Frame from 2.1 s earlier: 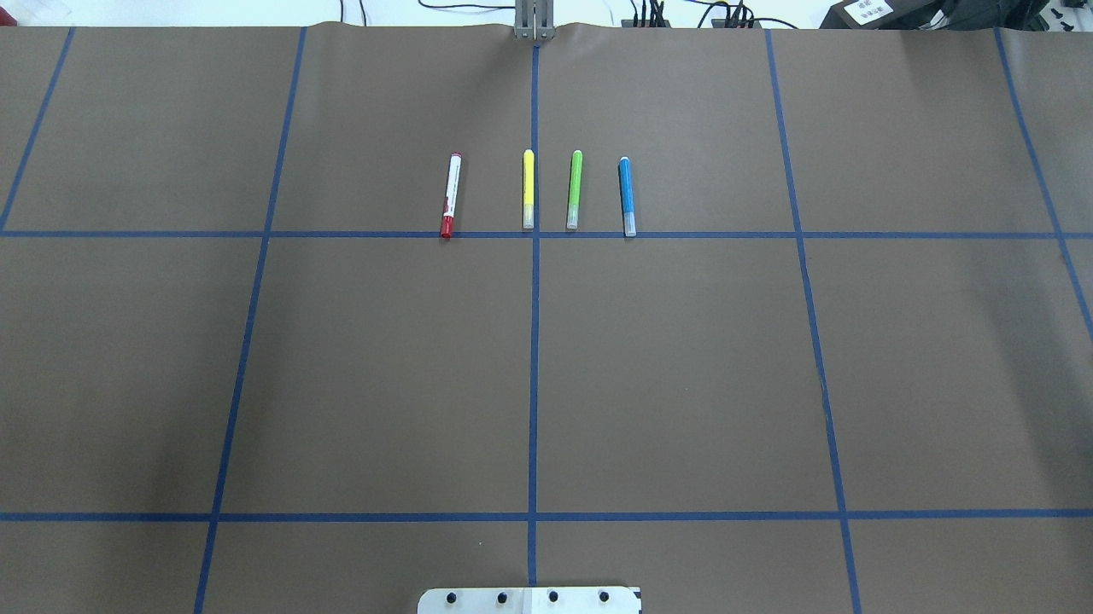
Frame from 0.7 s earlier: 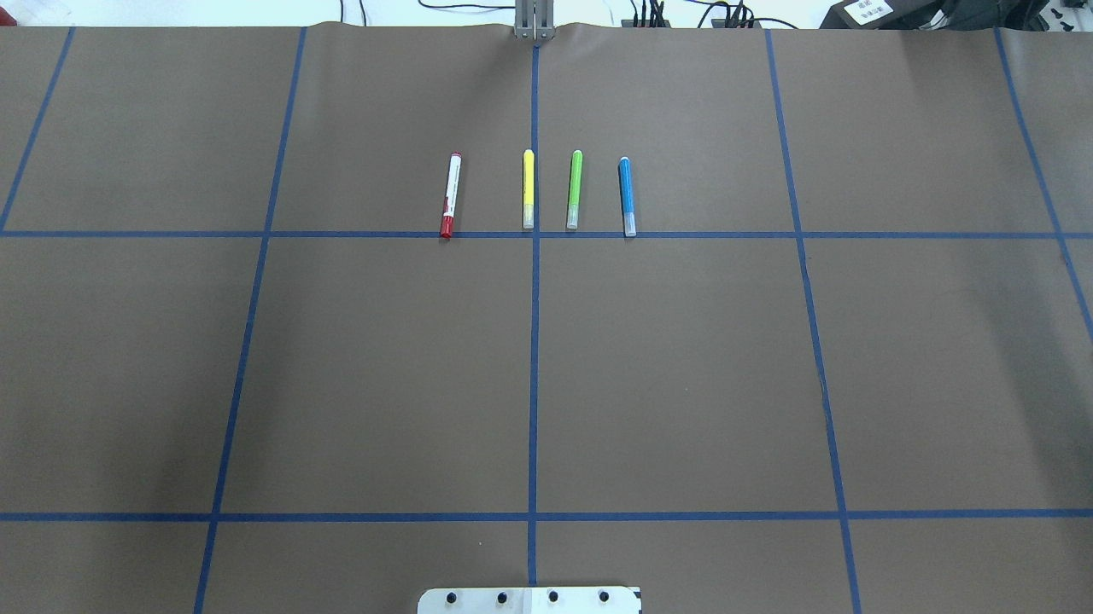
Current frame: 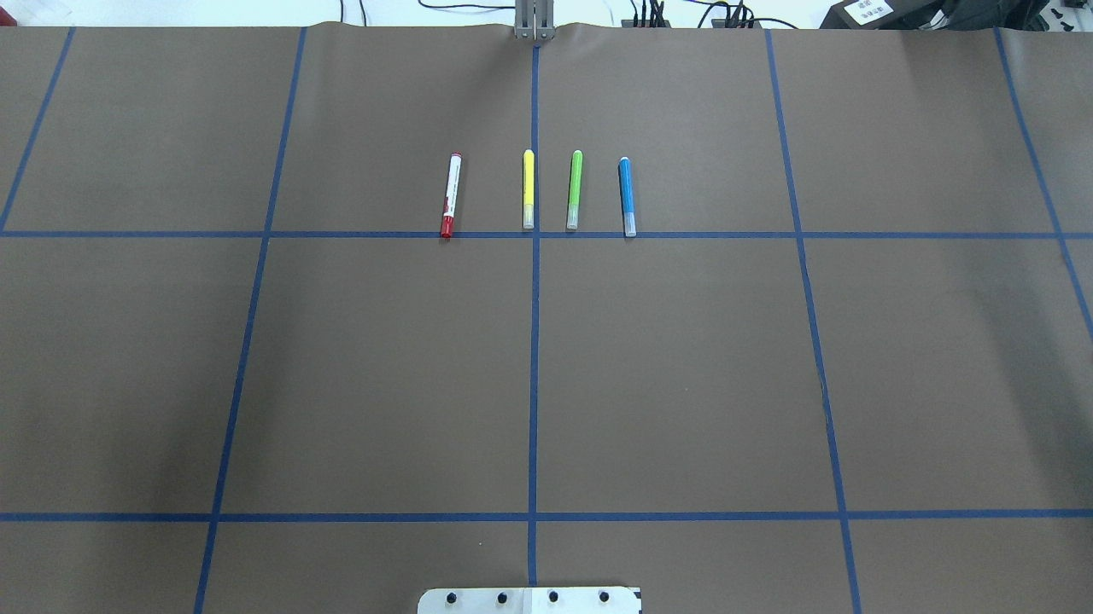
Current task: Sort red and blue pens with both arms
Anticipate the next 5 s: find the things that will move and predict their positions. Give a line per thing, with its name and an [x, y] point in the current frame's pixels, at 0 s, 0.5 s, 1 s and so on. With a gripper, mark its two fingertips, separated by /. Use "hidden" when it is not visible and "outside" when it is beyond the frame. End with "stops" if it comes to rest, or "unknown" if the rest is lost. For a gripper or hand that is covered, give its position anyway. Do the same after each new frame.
robot's left gripper: outside outside outside [56, 133]/[127, 134] [245, 153]/[311, 156] [373, 180]/[434, 180] [422, 204]/[479, 205] [427, 218]/[479, 219] [434, 224]/[475, 225] [438, 226]/[470, 227] [446, 227]/[460, 227]
robot's right gripper: outside outside outside outside outside [1000, 173]/[1062, 175] [950, 157]/[1014, 159] [936, 156]/[1000, 159] stops

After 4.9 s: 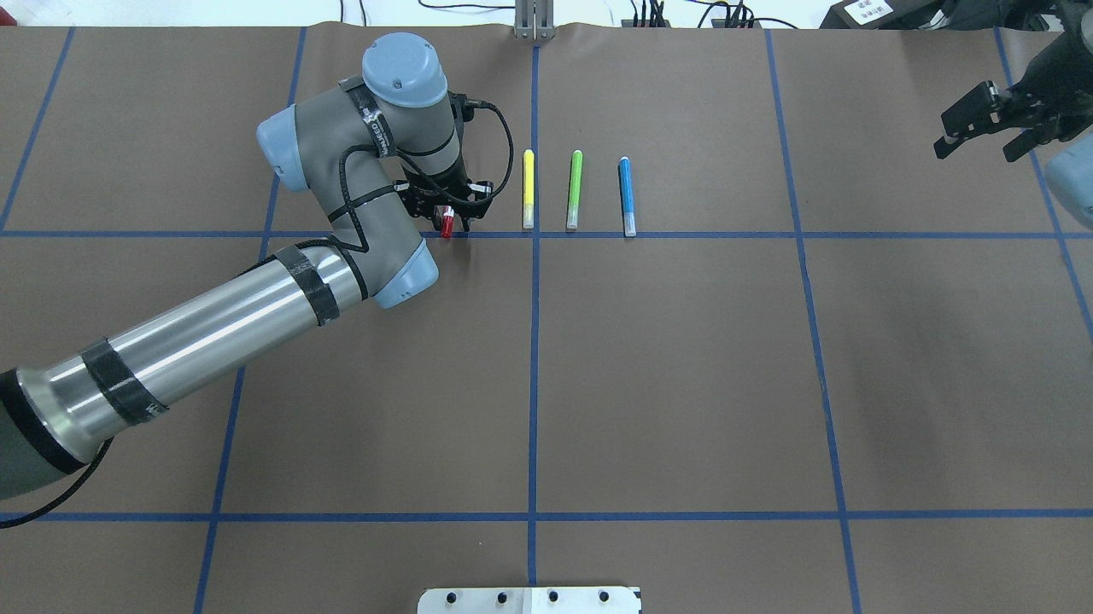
white marker with red cap: [451, 196] [451, 187] [439, 150] [361, 113] [283, 107] [266, 106] stops
robot's left gripper: [442, 227]/[465, 227] [453, 220]/[463, 220] [439, 184]/[450, 183] [360, 147]/[371, 145] [281, 145]/[292, 142] [265, 143]/[276, 141] stops
robot's right gripper: [936, 157]/[1000, 160] [936, 157]/[1000, 160] [908, 150]/[972, 152] [791, 158]/[856, 162] [699, 169]/[759, 174] [636, 192]/[693, 194] [615, 213]/[667, 212] [608, 216]/[655, 214] [612, 220]/[652, 217] stops

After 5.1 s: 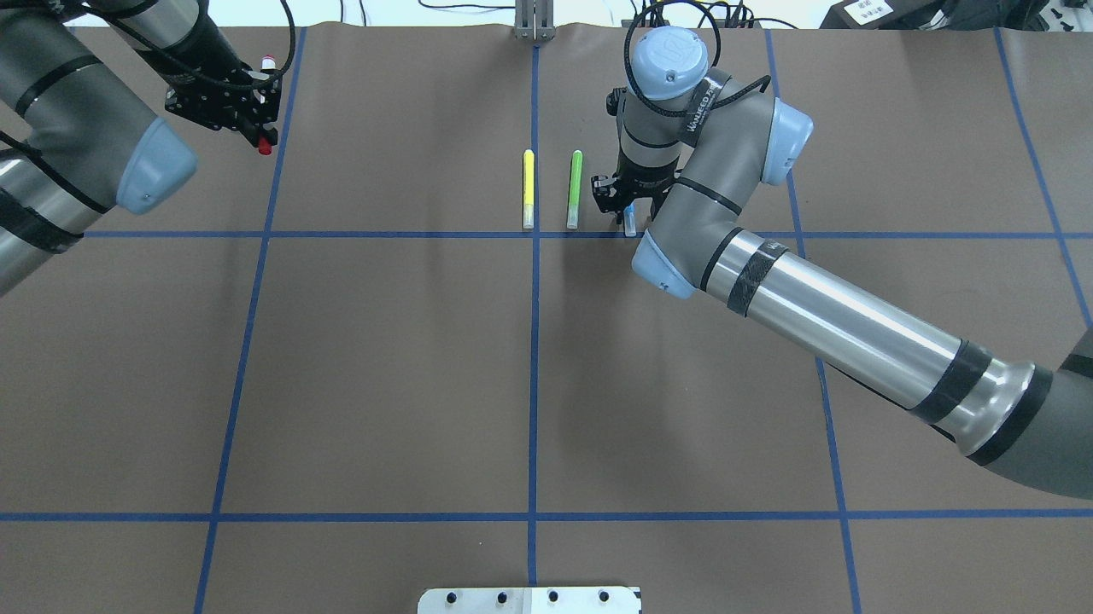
white marker with red cap: [266, 106] [266, 106] [266, 106] [266, 105] [251, 99] [207, 82] [123, 72] [58, 75] hidden hidden hidden
blue pen: [627, 196] [628, 196] [628, 196] [628, 190] [646, 169] [712, 145] [849, 126] [958, 119] hidden hidden hidden
robot's left gripper: [264, 143]/[275, 142] [264, 143]/[276, 141] [264, 143]/[275, 141] [264, 143]/[276, 141] [249, 135]/[261, 133] [178, 112]/[190, 112] [93, 105]/[105, 107] outside/[3, 144] outside outside outside
robot's right gripper: [619, 222]/[649, 220] [619, 224]/[646, 222] [621, 223]/[639, 222] [621, 218]/[631, 217] [641, 189]/[652, 188] [742, 163]/[753, 160] [890, 143]/[900, 138] [1034, 168]/[1045, 161] outside outside outside

